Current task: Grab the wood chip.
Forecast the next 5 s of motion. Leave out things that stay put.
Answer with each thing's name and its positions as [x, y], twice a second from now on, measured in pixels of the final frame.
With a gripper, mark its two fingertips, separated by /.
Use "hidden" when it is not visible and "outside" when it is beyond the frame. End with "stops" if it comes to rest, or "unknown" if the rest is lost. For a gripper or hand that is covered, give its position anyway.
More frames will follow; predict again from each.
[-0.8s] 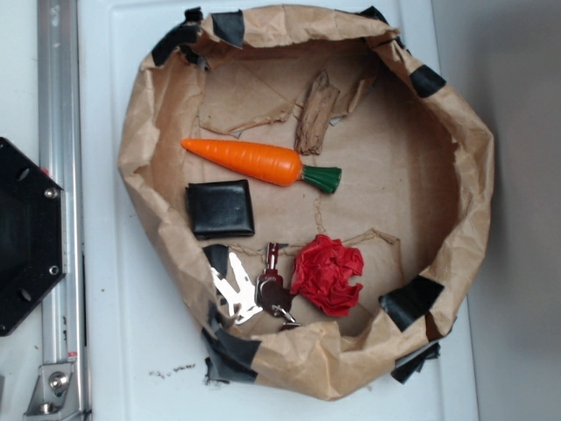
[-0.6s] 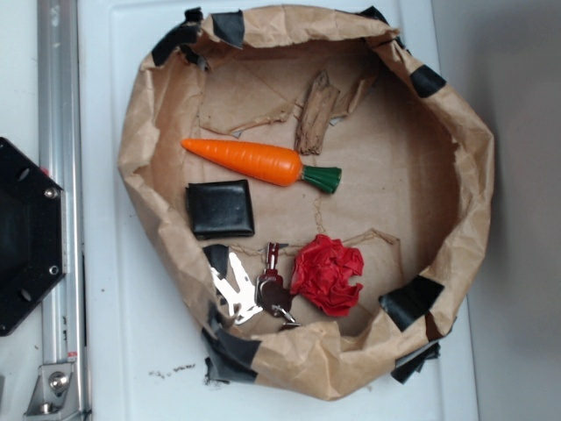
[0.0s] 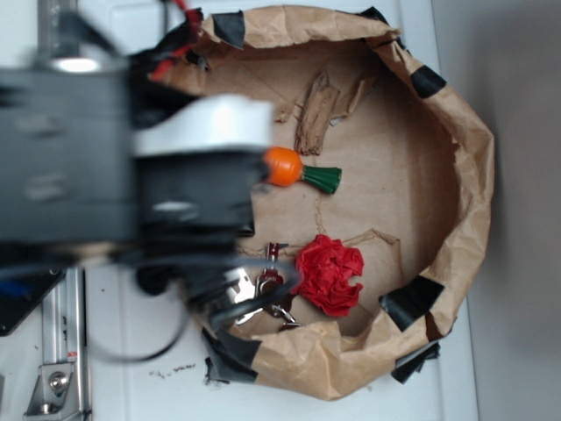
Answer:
black robot gripper: [180, 162]/[210, 241] [253, 118]/[287, 186] [254, 92]/[307, 149] [264, 80]/[320, 125] [267, 77]/[323, 118] [270, 79]/[325, 121] [273, 83]/[328, 125] [278, 89]/[333, 129] [282, 95]/[338, 134] [285, 99]/[340, 138] [284, 93]/[333, 128]

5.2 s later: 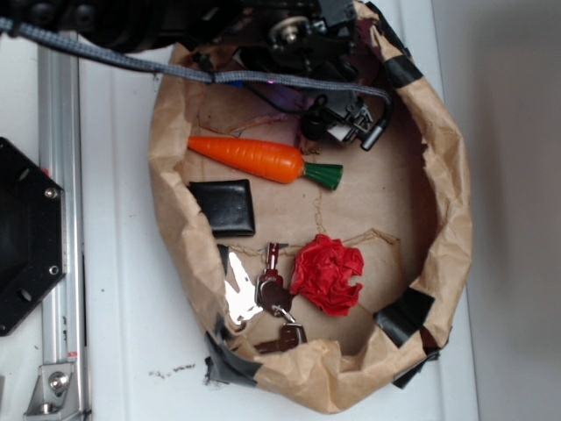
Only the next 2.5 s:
brown wood chip: [316, 115] [315, 114] [308, 112] [319, 120] [344, 137] [370, 153]
orange toy carrot: [266, 160] [266, 160] [266, 160] [265, 163] [263, 167] [261, 170]
black robot gripper: [282, 89]/[330, 123] [290, 100]/[328, 125] [295, 102]/[320, 123] [310, 109]/[332, 130] [336, 123]/[361, 146] [363, 137]/[389, 162]

